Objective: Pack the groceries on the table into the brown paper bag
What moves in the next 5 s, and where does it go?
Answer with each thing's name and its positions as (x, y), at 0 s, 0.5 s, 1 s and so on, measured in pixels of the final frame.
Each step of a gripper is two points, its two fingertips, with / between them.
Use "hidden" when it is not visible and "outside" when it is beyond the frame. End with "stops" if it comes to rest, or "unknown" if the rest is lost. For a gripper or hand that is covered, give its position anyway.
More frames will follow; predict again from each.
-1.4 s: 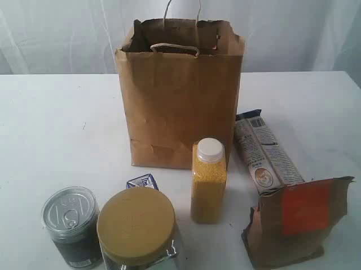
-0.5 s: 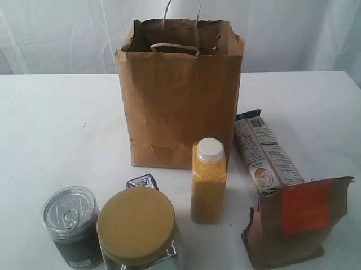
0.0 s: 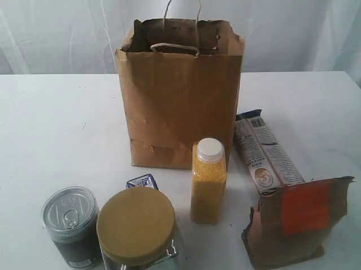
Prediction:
dark can with pull-tab lid: (72, 227) (72, 227) (72, 227) (72, 227) (72, 227) (72, 227) (73, 226) (76, 208) (27, 71) (83, 2) (134, 3)
robot's left gripper: outside (20, 141)/(22, 141) (39, 199)/(61, 226) (78, 163)/(89, 209) (76, 182)/(86, 230) (74, 186)/(86, 231) (72, 194)/(85, 232) (70, 175)/(86, 207) (4, 26)/(30, 69) outside outside

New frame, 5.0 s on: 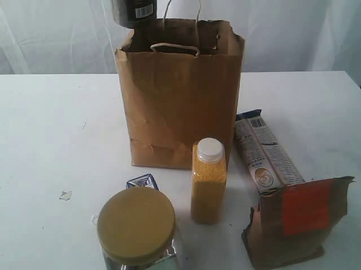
dark can with pull-tab lid: (134, 3) (143, 13) (151, 23) (160, 37) (162, 46) hidden hidden hidden hidden hidden hidden
robot's left gripper: outside outside (144, 2)/(184, 7) (149, 12)/(187, 19) (150, 21)/(187, 34) (149, 18)/(187, 31) (146, 4)/(185, 17) outside outside outside outside

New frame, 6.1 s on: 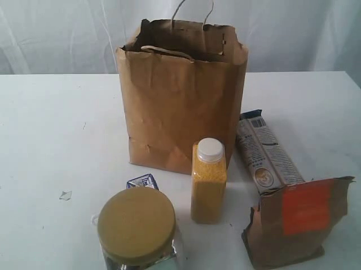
yellow grain bottle with white cap: (209, 181) (209, 181) (209, 181) (209, 181) (209, 181) (209, 181) (209, 181) (209, 181) (206, 181) (199, 180) (198, 179)
robot's right gripper: outside outside (280, 75)/(280, 75) (228, 130)/(238, 122) (194, 115)/(227, 103) (203, 133)/(234, 113) (228, 131)/(275, 128) (187, 166)/(231, 162) (181, 181)/(222, 177) (193, 191)/(212, 189) (196, 192)/(215, 190)

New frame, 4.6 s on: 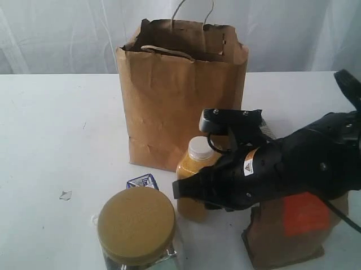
yellow grain bottle with white cap: (198, 179) (198, 179) (198, 179) (198, 179) (198, 179) (198, 179) (198, 179) (198, 179) (198, 180) (202, 181) (206, 186)
robot's right gripper: (195, 194)/(213, 192) (190, 183)/(210, 181) (165, 161)/(188, 160) (145, 103)/(167, 101) (139, 126)/(189, 112) (97, 125)/(151, 103) (145, 131)/(200, 119) (165, 153)/(220, 150) (165, 161)/(216, 160) (186, 176)/(223, 173) (188, 187)/(222, 177)

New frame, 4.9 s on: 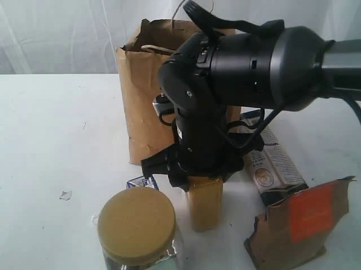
yellow grain bottle with white cap: (204, 186) (219, 174) (237, 104) (255, 30) hidden hidden (218, 6) (214, 26) (218, 47) (222, 53) hidden
robot's right gripper: (187, 184)/(221, 175) (198, 172)/(235, 161) (202, 100)/(252, 97) outside outside outside outside (169, 5)/outside (192, 23)/(222, 4) (198, 26)/(229, 7) (209, 27)/(247, 8)

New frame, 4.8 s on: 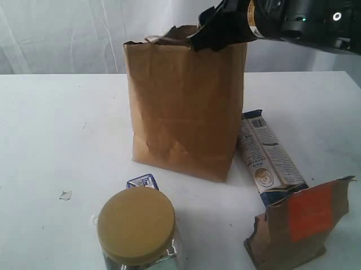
robot's right gripper: (206, 25)/(242, 5) (210, 28)/(248, 9) outside (356, 28)/(357, 28) (283, 115)/(283, 115) (183, 216)/(183, 216) (146, 217)/(153, 198) (129, 205)/(157, 166) (155, 206)/(166, 141) (111, 242)/(123, 166) (104, 239)/(121, 163)

